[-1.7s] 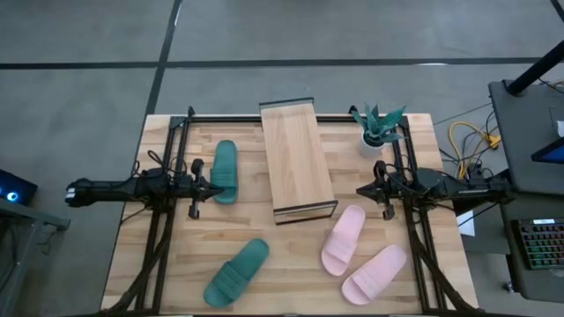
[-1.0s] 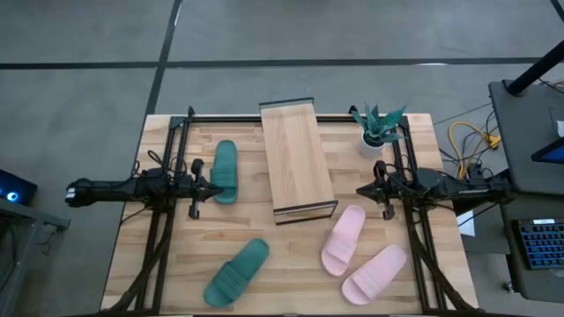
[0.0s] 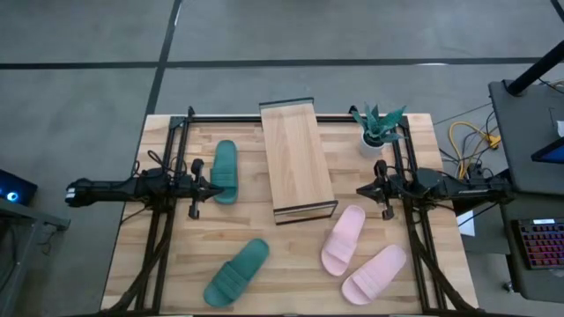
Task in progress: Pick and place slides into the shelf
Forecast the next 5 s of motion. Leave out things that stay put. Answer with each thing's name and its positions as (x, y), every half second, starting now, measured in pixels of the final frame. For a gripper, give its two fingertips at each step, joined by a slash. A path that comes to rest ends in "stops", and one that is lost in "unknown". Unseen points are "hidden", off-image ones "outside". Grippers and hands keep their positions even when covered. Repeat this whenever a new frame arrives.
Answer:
robot's left gripper: (225, 191)/(225, 191) (224, 190)/(224, 190) (219, 179)/(219, 179) (214, 168)/(215, 179) stops
robot's right gripper: (356, 191)/(356, 191) (358, 188)/(358, 188) (369, 182)/(368, 178) (351, 189)/(349, 173) (342, 194)/(341, 178) (335, 227)/(336, 211) (324, 265)/(326, 250) (333, 262)/(336, 250) (333, 264)/(335, 253) (335, 257)/(337, 246) (332, 252)/(332, 242)

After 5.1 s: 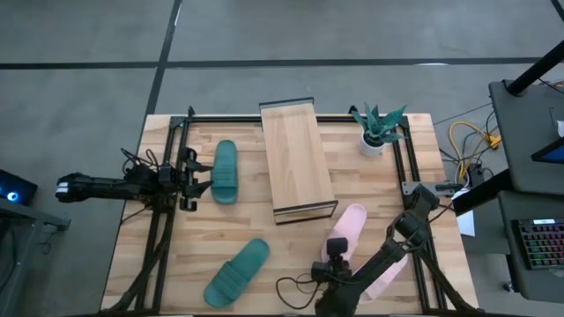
pink slide sandal: (344, 238) (345, 237) (346, 237) (343, 245) (338, 250) (310, 246) (280, 239) (264, 227) (253, 218) (252, 215) (253, 209)
robot's left gripper: (218, 171)/(218, 182) (218, 171)/(217, 182) (217, 171)/(217, 182) (217, 171)/(217, 182) (218, 171)/(218, 182) (218, 171)/(218, 183) (215, 198)/(212, 210) (217, 195)/(215, 211) (226, 191)/(224, 208) (237, 197)/(235, 210) (236, 203)/(235, 206)
robot's right gripper: (332, 252)/(332, 242) (335, 248)/(334, 240) (338, 246)/(338, 246) (335, 244)/(336, 243) (335, 239)/(335, 238) (308, 253)/(308, 253) (278, 236)/(278, 236) (259, 222)/(259, 222) (254, 213)/(254, 213) (253, 208)/(253, 208) (254, 208)/(254, 207)

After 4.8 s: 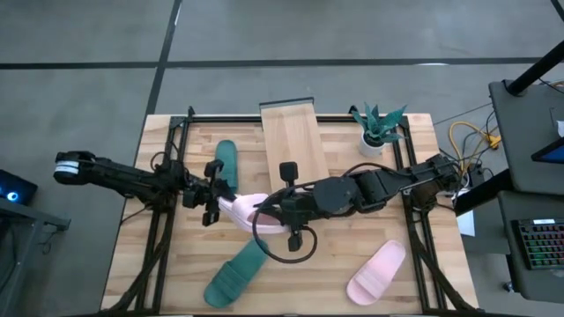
pink slide sandal: (253, 214) (252, 203) (254, 191) (265, 175) (279, 171) (291, 179) (300, 184) (302, 185) (301, 188) stops
robot's left gripper: (237, 202)/(236, 207) (234, 199)/(234, 202) (231, 192)/(231, 195) (242, 173)/(243, 175) (253, 173)/(254, 175) (263, 179)/(263, 181) (274, 184)/(274, 185) (275, 186)/(274, 187) (272, 189)/(271, 190) (272, 192)/(271, 193) (274, 194)/(273, 198)
robot's right gripper: (254, 208)/(254, 208) (259, 197)/(259, 191) (270, 178)/(272, 163) (284, 164)/(288, 152) (290, 156)/(294, 145) (292, 153)/(296, 143) (292, 153)/(296, 144) (293, 153)/(296, 144) (293, 153)/(296, 144) (293, 149)/(296, 141) (293, 148)/(296, 140)

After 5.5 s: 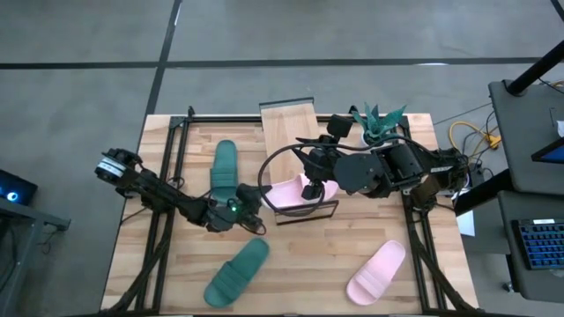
robot's left gripper: (270, 187)/(270, 194) (258, 178)/(260, 186) (246, 180)/(248, 191) (236, 205)/(233, 221) (233, 201)/(231, 217) (237, 203)/(234, 219) (237, 203)/(235, 220) (240, 206)/(237, 223) (243, 209)/(240, 225) stops
robot's right gripper: (293, 148)/(296, 140) (293, 147)/(296, 140) (295, 146)/(298, 139) (309, 195)/(310, 188) (332, 260)/(333, 248) (342, 297)/(344, 285) (352, 306)/(353, 298) (352, 300)/(353, 293) (359, 304)/(357, 297) (349, 290)/(344, 278) (352, 285)/(343, 275)

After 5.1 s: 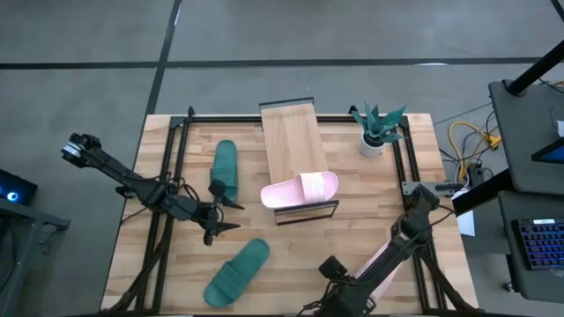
pink slide sandal: (377, 273) (381, 273) (383, 273) (382, 272) (373, 271) (353, 270) (332, 264) (314, 250) (302, 227) (293, 214) (287, 210)
robot's left gripper: (244, 210)/(240, 225) (244, 210)/(240, 225) (243, 210)/(240, 226) (243, 210)/(239, 226) (243, 210)/(239, 226) (243, 210)/(240, 226) (243, 210)/(240, 226) (244, 210)/(240, 226) (246, 207)/(245, 224) (250, 210)/(257, 222) (273, 201)/(283, 214)
robot's right gripper: (353, 282)/(345, 273) (366, 277)/(358, 267) (367, 280)/(360, 269) (368, 276)/(363, 266) (367, 272)/(367, 272) (346, 270)/(346, 270) (317, 264)/(317, 263) (308, 248)/(308, 247) (309, 222)/(309, 222) (299, 209)/(300, 209) (296, 202)/(296, 202)

